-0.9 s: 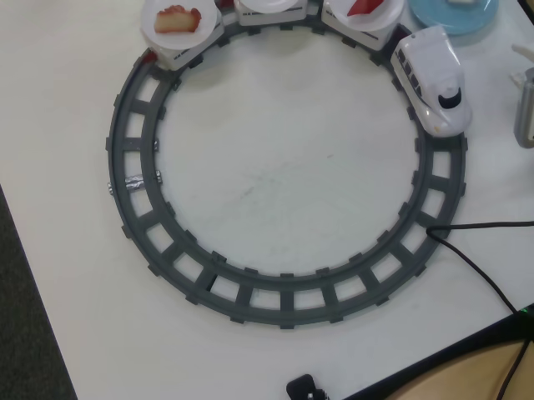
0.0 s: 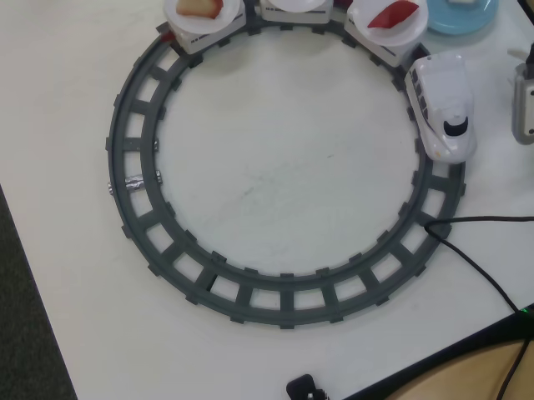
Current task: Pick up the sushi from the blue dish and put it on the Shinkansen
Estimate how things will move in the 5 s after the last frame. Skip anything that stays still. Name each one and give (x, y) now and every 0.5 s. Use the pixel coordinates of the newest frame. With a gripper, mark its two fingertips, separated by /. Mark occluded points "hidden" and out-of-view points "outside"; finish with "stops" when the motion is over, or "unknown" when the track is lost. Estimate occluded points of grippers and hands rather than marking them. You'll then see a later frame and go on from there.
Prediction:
orange shrimp sushi: (461, 1) (461, 1) (460, 1) (456, 1) hidden hidden hidden (456, 9) (434, 36) (420, 48) (431, 54)
white toy Shinkansen train: (441, 107) (446, 123) (448, 138) (449, 153) (447, 168) (444, 182) (440, 196) (435, 209) (427, 224) (419, 236) (409, 247)
red tuna sushi: (393, 14) (405, 24) (415, 36) (424, 47) (432, 60) (438, 74) (444, 87) (449, 101) (452, 118) (452, 132) (452, 147)
red and cream octopus sushi: (199, 7) (212, 2) (228, 1) (247, 1) (259, 0) hidden hidden hidden (321, 0) (333, 1) (345, 1)
train car with white plate: (388, 22) (400, 32) (410, 41) (420, 52) (429, 64) (436, 77) (444, 89) (449, 103) (452, 119) (455, 134) (455, 148)
train car with white plate: (296, 3) (311, 3) (326, 4) (339, 6) (353, 9) (367, 14) (380, 18) (392, 26) (404, 36) (416, 47) (425, 57)
train car with white plate: (204, 12) (219, 7) (233, 5) (247, 3) (261, 2) (275, 2) (289, 2) (303, 2) (318, 4) (332, 6) (346, 7)
white robot gripper: (509, 81)/(508, 52) outside outside outside outside outside outside (446, 23)/(451, 3) (427, 49)/(431, 26) (415, 61)/(417, 37) (424, 66)/(424, 42)

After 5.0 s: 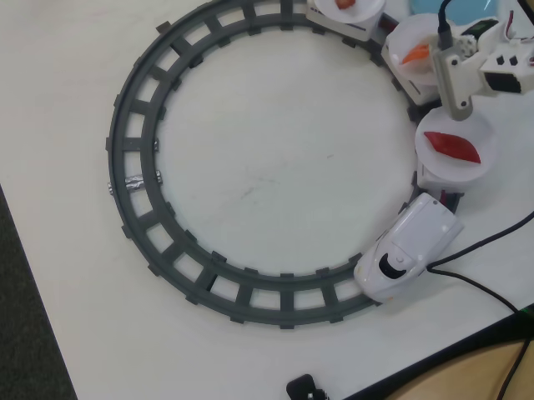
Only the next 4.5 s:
orange shrimp sushi: (431, 54) (438, 63) (444, 75) (450, 88) (453, 104) (456, 119) (457, 135) (457, 150) (454, 166) (450, 181)
white toy Shinkansen train: (409, 247) (398, 257) (385, 267) (370, 276) (354, 283) (337, 288) (320, 292) (303, 295) (285, 297) (267, 297)
red tuna sushi: (452, 147) (451, 161) (446, 175) (441, 189) (435, 205) (427, 220) (418, 234) (410, 249) (397, 262) (382, 272)
red and cream octopus sushi: (345, 1) (356, 2) (367, 4) (379, 8) (391, 17) (403, 26) (413, 37) (423, 48) (430, 61) (437, 74)
train car with white plate: (455, 148) (454, 162) (451, 176) (446, 190) (440, 205) (432, 219) (422, 232) (412, 245) (399, 257) (384, 267)
train car with white plate: (425, 57) (433, 68) (439, 79) (445, 93) (449, 108) (453, 123) (454, 138) (454, 153) (452, 168) (448, 184)
train car with white plate: (346, 7) (360, 10) (372, 14) (385, 21) (398, 30) (410, 39) (420, 51) (429, 62) (437, 75) (443, 89)
white robot gripper: (424, 66)/(424, 42) (432, 76)/(435, 52) (436, 88)/(443, 58) outside outside outside outside outside outside outside

